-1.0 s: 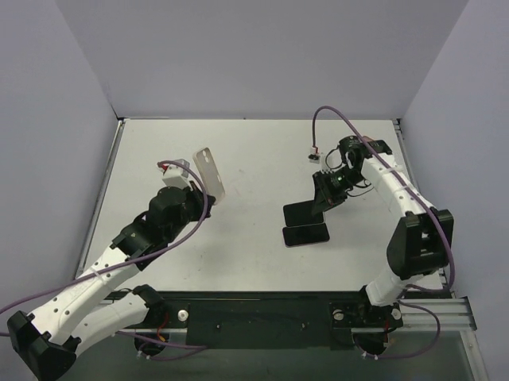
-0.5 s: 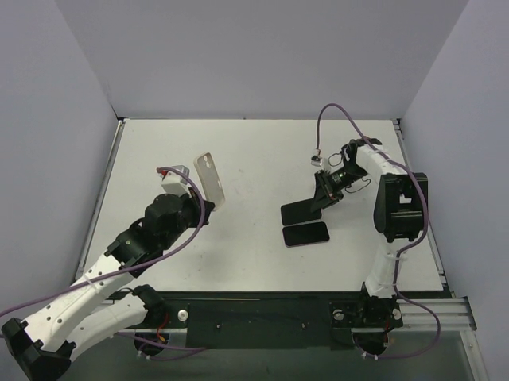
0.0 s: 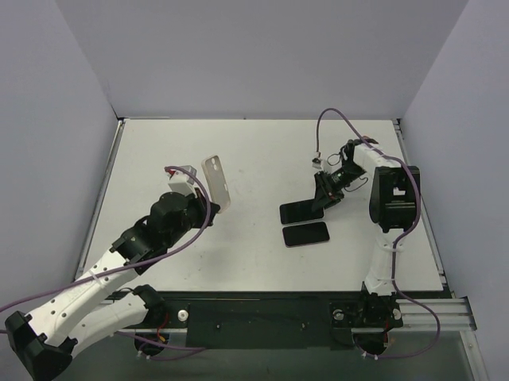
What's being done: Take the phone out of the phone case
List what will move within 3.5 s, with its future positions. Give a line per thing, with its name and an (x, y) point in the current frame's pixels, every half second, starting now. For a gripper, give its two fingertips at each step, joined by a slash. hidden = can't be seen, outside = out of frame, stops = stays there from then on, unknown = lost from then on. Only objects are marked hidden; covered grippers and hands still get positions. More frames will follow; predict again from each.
translucent beige phone case: (216, 184) (230, 182) (249, 178) (263, 176) (317, 146) (330, 140) (329, 142) (328, 143)
robot's left gripper: (216, 206)/(216, 206) (224, 206)/(224, 206) (246, 199)/(246, 199) (257, 200)/(259, 200) (210, 199)/(227, 191) (203, 205)/(221, 199) (204, 204)/(223, 198) (198, 198)/(217, 191)
robot's right gripper: (313, 211)/(316, 212) (313, 202)/(333, 203) (283, 181)/(296, 188) (272, 189)/(273, 189) (332, 152)/(334, 154) (329, 143)/(346, 159) (352, 188)/(381, 202) (384, 203)/(412, 221)

